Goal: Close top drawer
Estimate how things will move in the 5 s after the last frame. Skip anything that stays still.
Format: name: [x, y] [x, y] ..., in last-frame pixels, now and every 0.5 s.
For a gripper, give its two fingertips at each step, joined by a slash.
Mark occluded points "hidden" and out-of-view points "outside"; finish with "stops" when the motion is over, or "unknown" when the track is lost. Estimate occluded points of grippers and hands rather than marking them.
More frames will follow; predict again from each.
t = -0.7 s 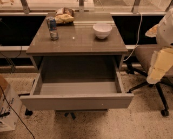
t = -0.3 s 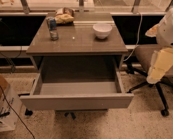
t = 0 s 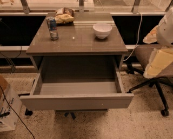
grey cabinet drawer: [78, 83] [78, 83] [78, 83] [78, 83] [78, 83] [78, 83] [78, 83] [78, 83] [78, 81] [78, 78] [78, 75]
robot gripper with yellow fingers: [144, 41]/[146, 76] [139, 64]/[141, 76] [136, 80]/[138, 84] [134, 90]/[135, 94] [132, 93]/[134, 97] [129, 97]/[130, 101] [125, 101]/[126, 104] [121, 102]/[122, 106] [117, 100]/[118, 103] [113, 96]/[114, 99] [109, 93]/[110, 95]

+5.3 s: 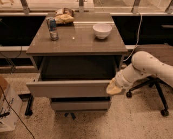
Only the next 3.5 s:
grey cabinet drawer: [78, 73] [78, 66] [78, 65] [78, 65] [78, 63] [78, 62] stops
robot gripper with yellow fingers: [106, 90]/[108, 93] [102, 85]/[103, 88] [99, 81]/[100, 83] [100, 79]/[101, 81] [102, 74]/[102, 76] [103, 71]/[103, 75] [103, 70]/[103, 80] [103, 69]/[103, 85]

